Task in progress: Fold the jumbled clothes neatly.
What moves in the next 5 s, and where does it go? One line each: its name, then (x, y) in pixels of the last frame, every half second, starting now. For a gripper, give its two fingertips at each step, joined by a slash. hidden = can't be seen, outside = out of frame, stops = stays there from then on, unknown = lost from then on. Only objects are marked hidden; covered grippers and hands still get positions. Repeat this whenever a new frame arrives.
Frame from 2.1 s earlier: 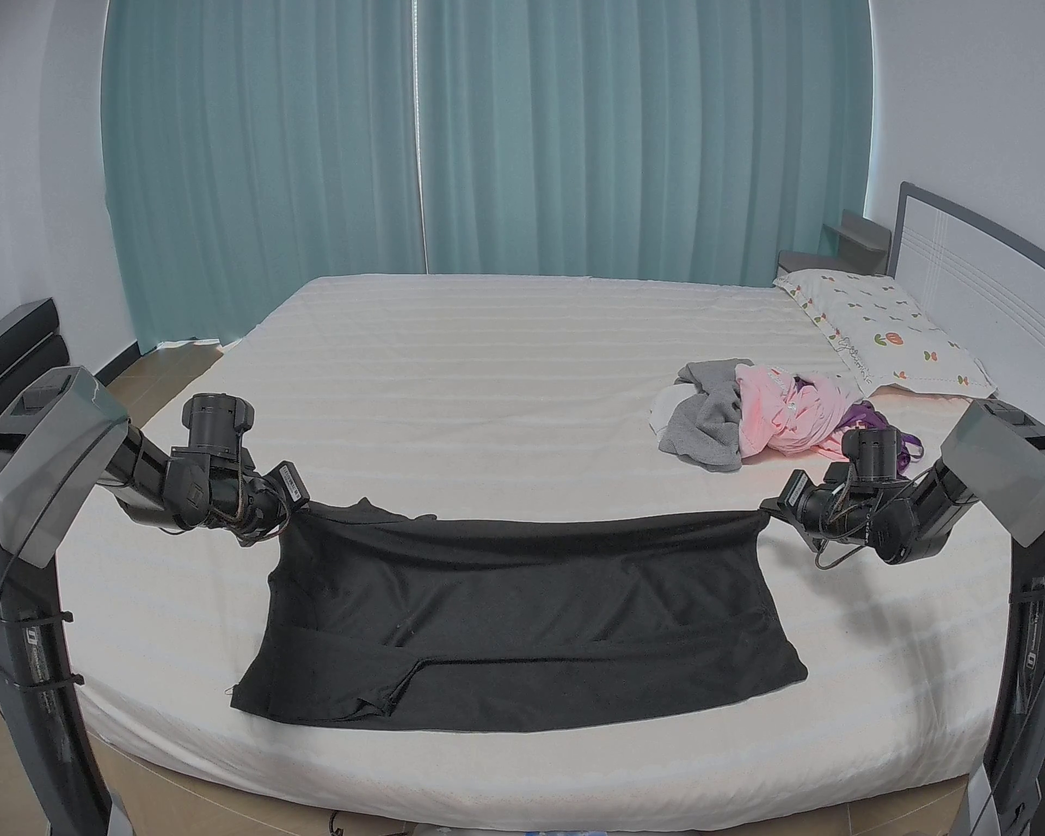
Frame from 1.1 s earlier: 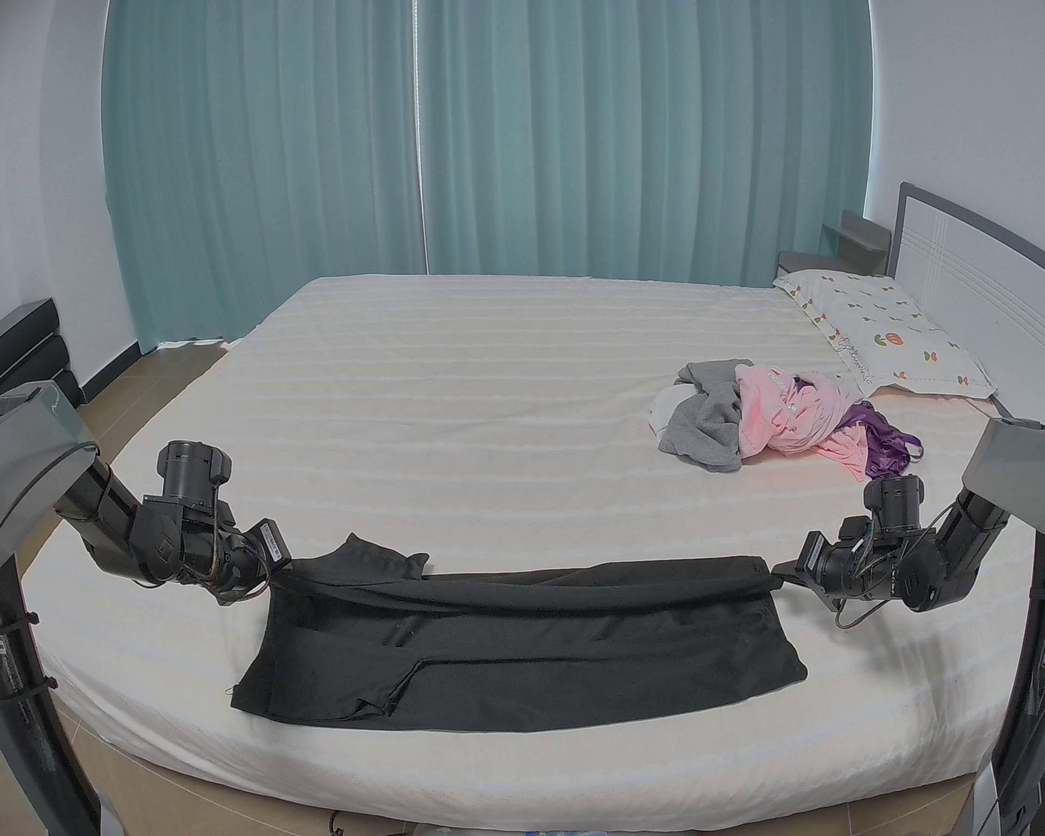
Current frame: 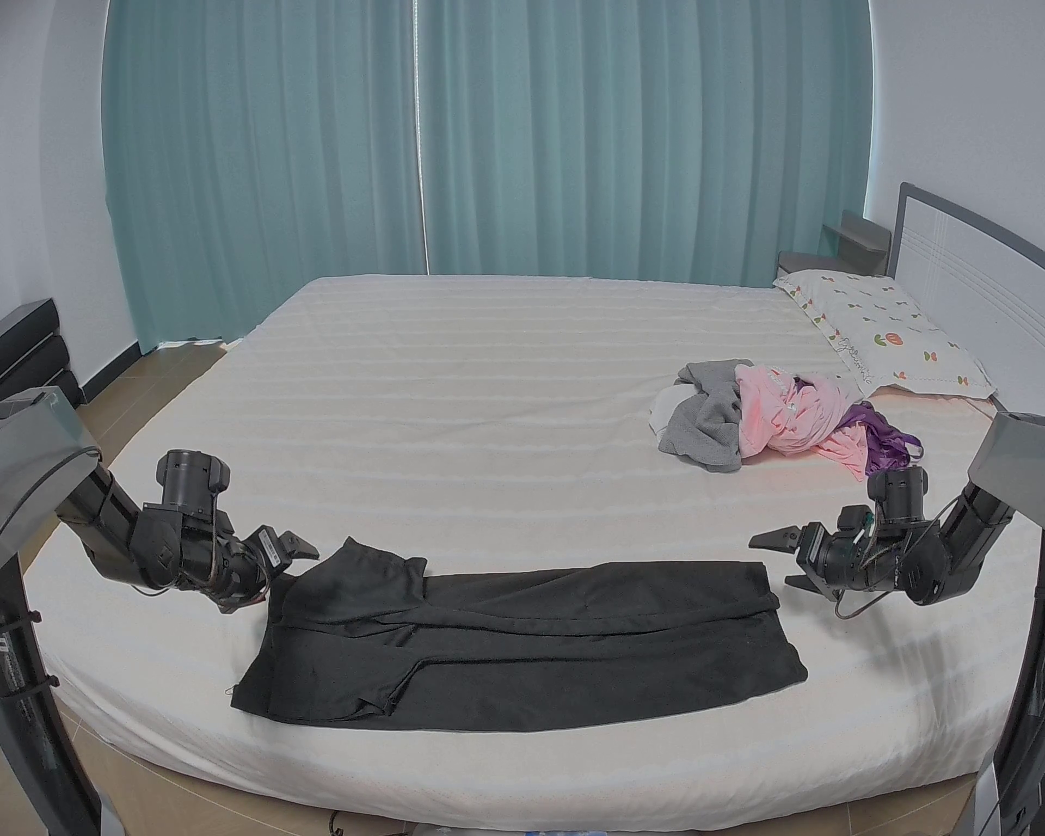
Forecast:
robot's left gripper: (263, 594)/(314, 554) (263, 567)/(310, 524) (285, 566)/(288, 563) (269, 565)/(271, 563) (269, 563)/(271, 561) (271, 566)/(273, 564) (263, 577)/(285, 556) (256, 563)/(299, 515) (289, 572)/(341, 535) (293, 587)/(346, 555) (310, 586)/(314, 584)
robot's right gripper: (753, 543)/(788, 579) (742, 527)/(776, 566) (741, 535)/(775, 573) (730, 537)/(766, 574) (727, 546)/(759, 575) (752, 551)/(755, 554) (745, 543)/(764, 562) (744, 534)/(779, 572) (742, 547)/(776, 586) stops

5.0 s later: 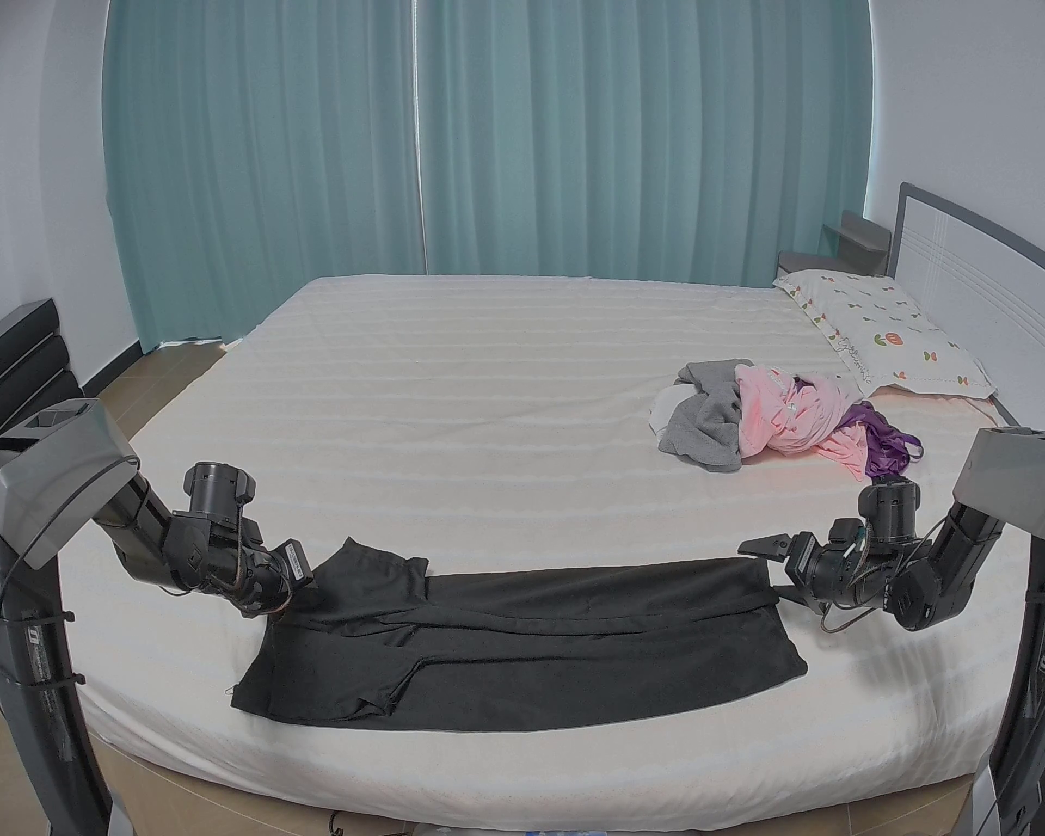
robot's left gripper: (310, 586)/(314, 584) (292, 606)/(295, 604) (292, 624)/(295, 622) (267, 626)/(322, 592) (260, 582)/(310, 541) (257, 596)/(305, 555) (271, 584)/(274, 582) (268, 575)/(270, 572) (269, 577)/(271, 575) (269, 570)/(271, 567) (255, 593)/(294, 548)
robot's right gripper: (742, 549)/(774, 589) (740, 552)/(773, 592) (740, 555)/(773, 594) (740, 555)/(773, 594) (740, 557)/(772, 596) (740, 558)/(772, 597) (734, 549)/(767, 588) (722, 535)/(759, 572) (734, 552)/(753, 569) (755, 553)/(757, 556) (746, 539)/(777, 574)

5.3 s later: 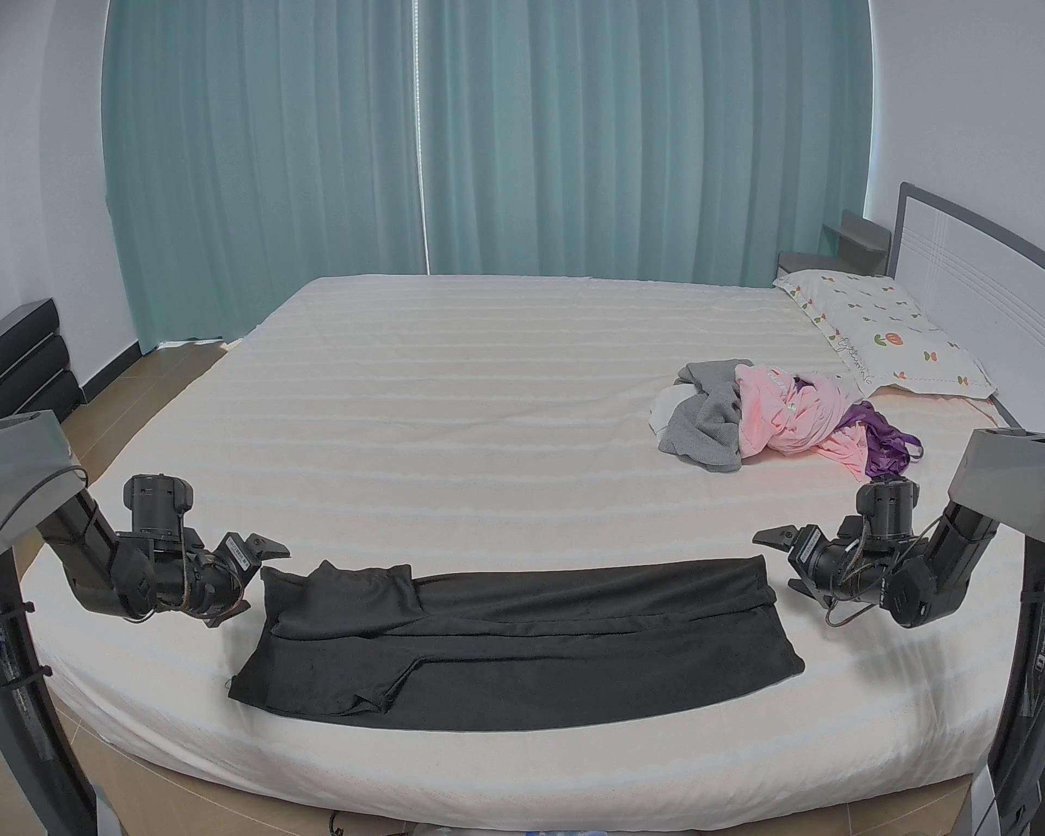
black T-shirt: (508, 642) (508, 629) (508, 619) (508, 619) (509, 619) (514, 617) (539, 617) (575, 616) (593, 616) (582, 618) (572, 619)
robot's left gripper: (248, 602)/(285, 552) (244, 627)/(283, 576) stops
robot's right gripper: (757, 540)/(791, 583) (766, 557)/(800, 601) (752, 553)/(787, 594) (728, 558)/(766, 595) (727, 572)/(747, 590) (749, 575)/(752, 578) (775, 564)/(778, 568) (817, 547)/(819, 551) (831, 534)/(833, 538) (739, 544)/(743, 547) (659, 539)/(664, 542)

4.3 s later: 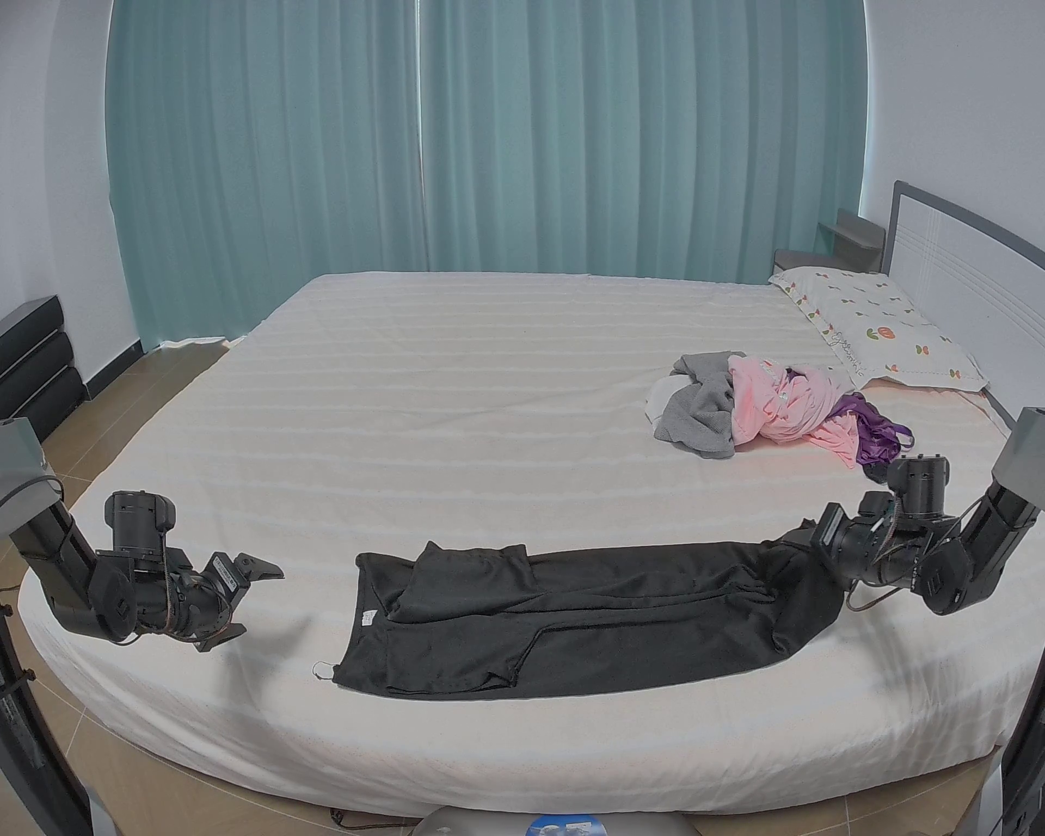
black T-shirt: (586, 617) (576, 618) (567, 619) (557, 620) (587, 625) (618, 629) (631, 629) stops
robot's left gripper: (243, 626)/(279, 572) (243, 623)/(278, 570) (243, 623)/(279, 570) (242, 619)/(276, 563) (244, 611)/(275, 553) (245, 611)/(274, 550) (246, 612)/(276, 552) (248, 613)/(278, 552) (251, 606)/(279, 543) stops
robot's right gripper: (784, 540)/(787, 544) (676, 542)/(681, 545) (655, 543)/(660, 546) (649, 545)/(654, 548) (620, 541)/(626, 544) (581, 548)/(587, 551) (536, 562)/(572, 579) (511, 529)/(576, 570) (557, 572)/(626, 605) (510, 629)/(584, 653) (467, 646)/(544, 669)

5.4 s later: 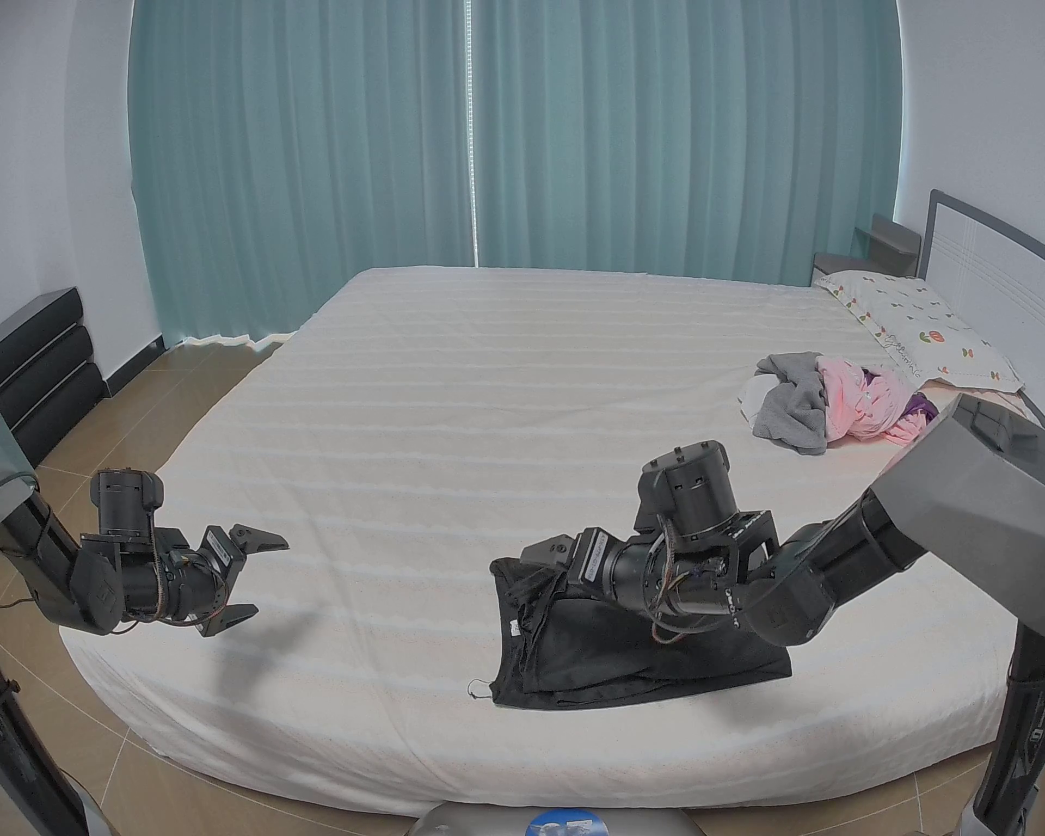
black T-shirt: (632, 627) (632, 627) (623, 627) (611, 629) (591, 635) (583, 637) (549, 643) stops
robot's left gripper: (256, 606)/(285, 543) (306, 603)/(344, 543) (355, 606)/(400, 546) (363, 617)/(409, 557) (362, 623)/(409, 564) (370, 626)/(419, 568) (395, 583)/(452, 528) (446, 565)/(512, 525) (465, 565)/(481, 558) (424, 556)/(428, 554) (429, 570)/(497, 533)
robot's right gripper: (526, 556)/(594, 593) (555, 521)/(619, 561) (633, 525)/(689, 568) (671, 529)/(723, 573) (672, 531)/(724, 576) (673, 533)/(725, 578) (677, 539)/(728, 584) (678, 548)/(729, 591) (675, 552)/(727, 595) stops

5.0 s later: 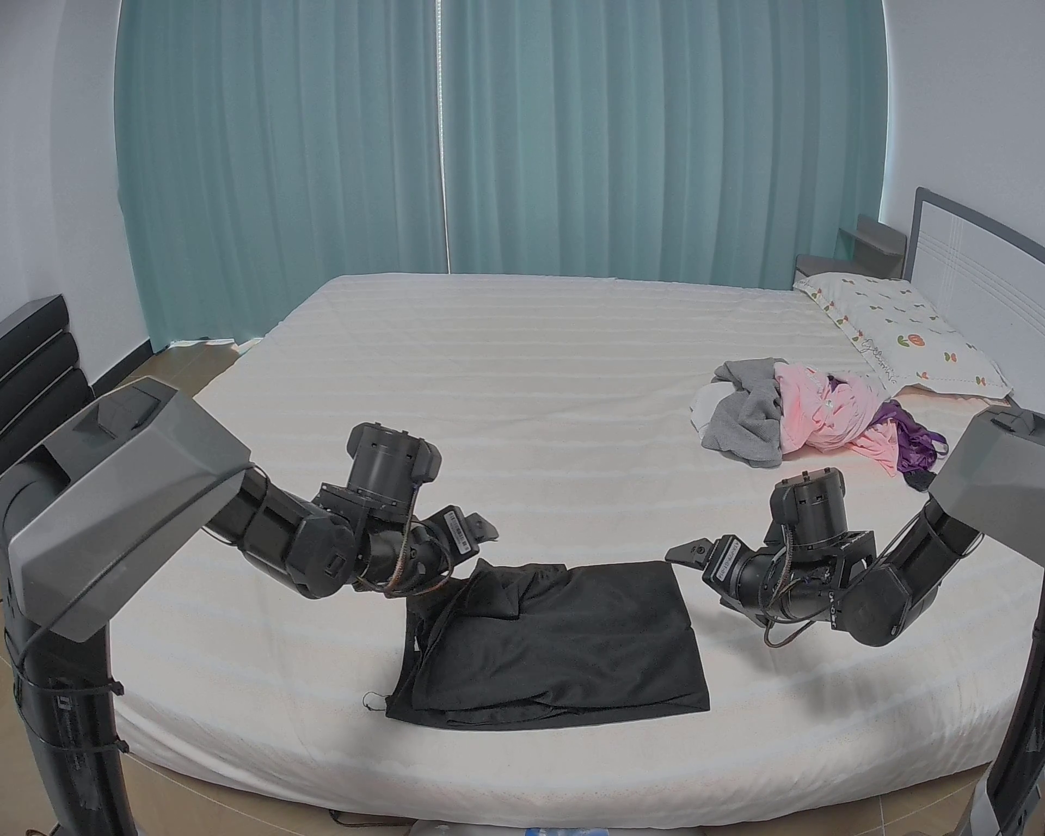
robot's left gripper: (425, 569)/(490, 533) (466, 575)/(531, 542) (466, 568)/(470, 567) (423, 559)/(427, 557) (402, 563)/(405, 560) (387, 560)/(390, 558) (379, 581)/(423, 553) (378, 540)/(436, 493) (403, 551)/(458, 501) (417, 560)/(457, 525) (416, 549)/(419, 547)
robot's right gripper: (671, 557)/(723, 599) (668, 563)/(721, 605) (668, 567)/(720, 608) (645, 548)/(694, 588) (639, 553)/(673, 580) (669, 564)/(671, 566) stops

